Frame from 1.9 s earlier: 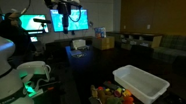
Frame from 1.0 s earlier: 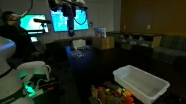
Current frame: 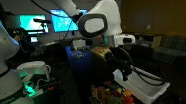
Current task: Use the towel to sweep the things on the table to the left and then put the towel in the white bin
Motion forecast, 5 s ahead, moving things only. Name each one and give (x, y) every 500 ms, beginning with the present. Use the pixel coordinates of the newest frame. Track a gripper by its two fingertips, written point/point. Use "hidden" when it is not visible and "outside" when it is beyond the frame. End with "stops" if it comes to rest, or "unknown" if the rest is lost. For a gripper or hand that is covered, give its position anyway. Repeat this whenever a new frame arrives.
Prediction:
gripper: (125, 79)/(114, 72) outside/(130, 95) outside outside outside outside outside outside outside outside outside

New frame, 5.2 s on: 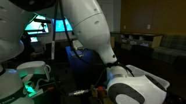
white towel: hidden hidden (86, 101) (86, 91) (85, 82) (86, 77) (93, 83) (110, 97) hidden hidden hidden
brown plush toy: (101, 95) (101, 95) hidden hidden (105, 79) stops
blue sponge: hidden hidden hidden hidden (100, 87) (100, 88) (100, 88) hidden (108, 92) stops
yellow tub with pink rim: hidden hidden (119, 91) (118, 88) (118, 86) (117, 86) (117, 86) hidden hidden hidden (117, 86)
grey block: (94, 101) hidden hidden hidden hidden hidden (84, 75) stops
gripper: outside outside (88, 102)/(89, 100) (91, 87)/(91, 85) (87, 77)/(87, 76) (87, 72)/(87, 71) (94, 77)/(93, 75) (114, 95)/(113, 92) outside outside outside

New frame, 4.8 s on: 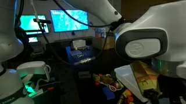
white towel: hidden hidden hidden hidden (128, 103) (120, 98) (109, 88) (103, 80) (101, 76) (98, 72) (103, 71)
brown plush toy: (103, 79) (103, 79) (103, 79) (103, 79) (103, 79) (102, 76) (101, 73) hidden hidden hidden hidden
green plush toy: hidden hidden hidden hidden (105, 103) (101, 97) (93, 87) (88, 80) (87, 78) (86, 75) (87, 75)
blue sponge: (108, 93) (108, 93) (108, 93) (108, 93) (106, 90) (99, 83) (93, 75) (90, 70) hidden hidden hidden
yellow tub with orange lid: (127, 93) (127, 93) (127, 93) hidden hidden hidden hidden (118, 83) stops
yellow tub with pink rim: (117, 86) (117, 86) (117, 86) hidden hidden hidden hidden (107, 72) hidden hidden hidden
grey block: (84, 75) (84, 75) (84, 75) (84, 75) (84, 75) (84, 75) (83, 74) (81, 72) stops
gripper: outside outside outside outside outside (113, 98)/(112, 97) (103, 87)/(103, 85) (96, 78)/(96, 77) (93, 71)/(92, 71) (94, 66)/(94, 65) (100, 65)/(99, 64)

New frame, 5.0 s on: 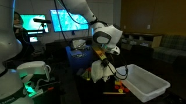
white towel: (103, 71) (115, 80) (122, 89) (129, 98) (125, 95) (118, 90) (112, 84) (107, 80) (103, 76) (102, 74) (110, 81)
yellow pencil: (114, 93) (114, 93) (114, 93) (114, 93) (110, 90) (106, 86) (101, 81) hidden hidden hidden hidden
gripper: (100, 65)/(99, 64) (112, 72)/(111, 70) (124, 87)/(123, 85) (128, 98)/(127, 96) (125, 97)/(124, 96) (118, 90)/(117, 88) (109, 82)/(109, 81) (102, 74)/(101, 73) (98, 70)/(98, 70) (100, 68)/(99, 67) (104, 71)/(102, 70)

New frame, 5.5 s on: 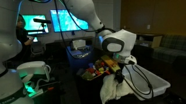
white towel: (116, 88) (121, 92) (118, 91) (115, 85) (110, 78) (105, 73) (103, 69) (104, 68) (106, 71) (109, 75) (109, 80)
gripper: (114, 81)/(112, 79) (118, 87)/(117, 85) (116, 86)/(115, 85) (113, 81)/(112, 80) (108, 75)/(107, 74) (102, 69)/(101, 68) (100, 65)/(99, 64) (103, 63)/(102, 62) (104, 64)/(103, 64) (107, 67)/(106, 66) (108, 72)/(106, 71)

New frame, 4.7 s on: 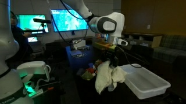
white towel: (110, 77) (108, 81) (102, 84) (97, 75) (96, 67) (101, 64) (107, 62) (114, 65) (123, 65) (131, 60) (135, 60)
gripper: (108, 69)/(107, 68) (107, 74)/(105, 73) (100, 78)/(98, 77) (94, 68)/(93, 68) (94, 60)/(92, 60) (100, 56)/(99, 55) (105, 56)/(103, 56) (111, 60)/(109, 59) (120, 57)/(118, 57) (129, 51)/(127, 51) (134, 55)/(132, 55)

